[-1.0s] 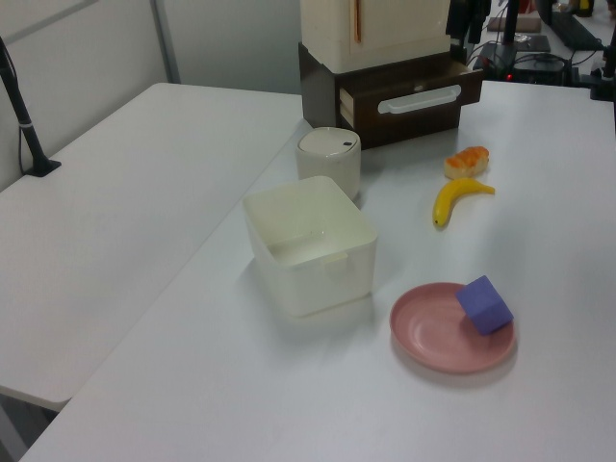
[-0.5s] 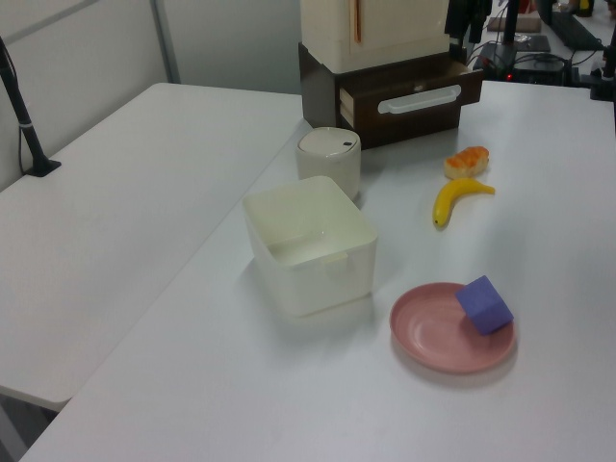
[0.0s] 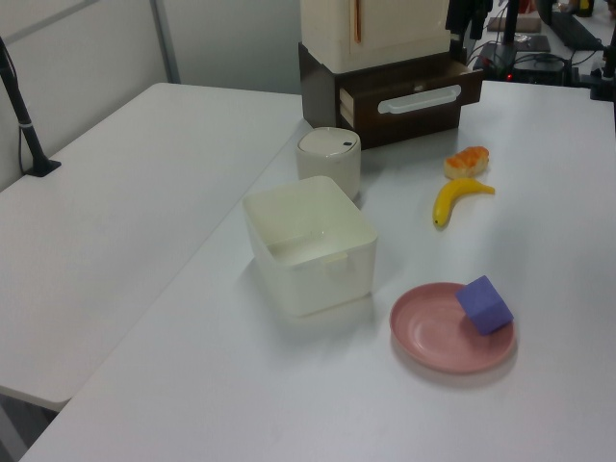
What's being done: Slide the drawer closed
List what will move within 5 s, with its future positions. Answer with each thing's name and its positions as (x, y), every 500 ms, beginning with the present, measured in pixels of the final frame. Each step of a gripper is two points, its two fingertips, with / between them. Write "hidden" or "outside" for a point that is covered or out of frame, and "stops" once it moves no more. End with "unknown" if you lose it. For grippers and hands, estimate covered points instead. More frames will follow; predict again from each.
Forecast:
dark brown drawer with white handle: (409, 94) (409, 94) (409, 94) (409, 94) (409, 94) (409, 94) (409, 94) (406, 90) (397, 82) stops
gripper: (475, 39)/(456, 53) (475, 39)/(456, 53) (479, 41)/(460, 55) (479, 45)/(463, 56) (480, 76)/(480, 76) (449, 104)/(449, 105) (435, 124)/(435, 125) (425, 111)/(425, 111) (425, 94)/(424, 94) (427, 93)/(426, 93) (439, 98)/(439, 98)

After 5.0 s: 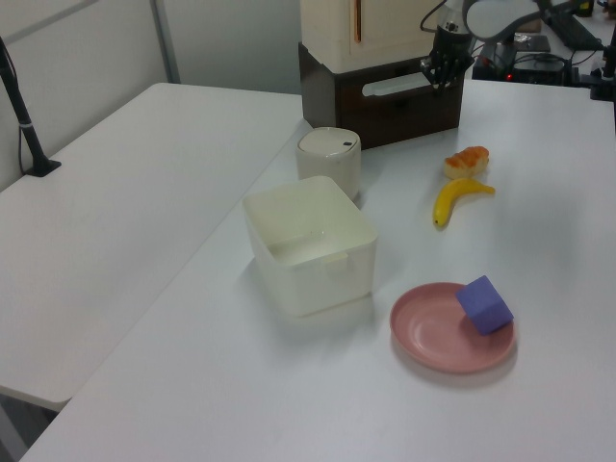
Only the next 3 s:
gripper: (438, 96)/(438, 96) (448, 101)/(448, 101) (467, 70)/(458, 76) (478, 37)/(460, 52) (480, 27)/(461, 42) (478, 33)/(452, 46) (471, 32)/(449, 47)

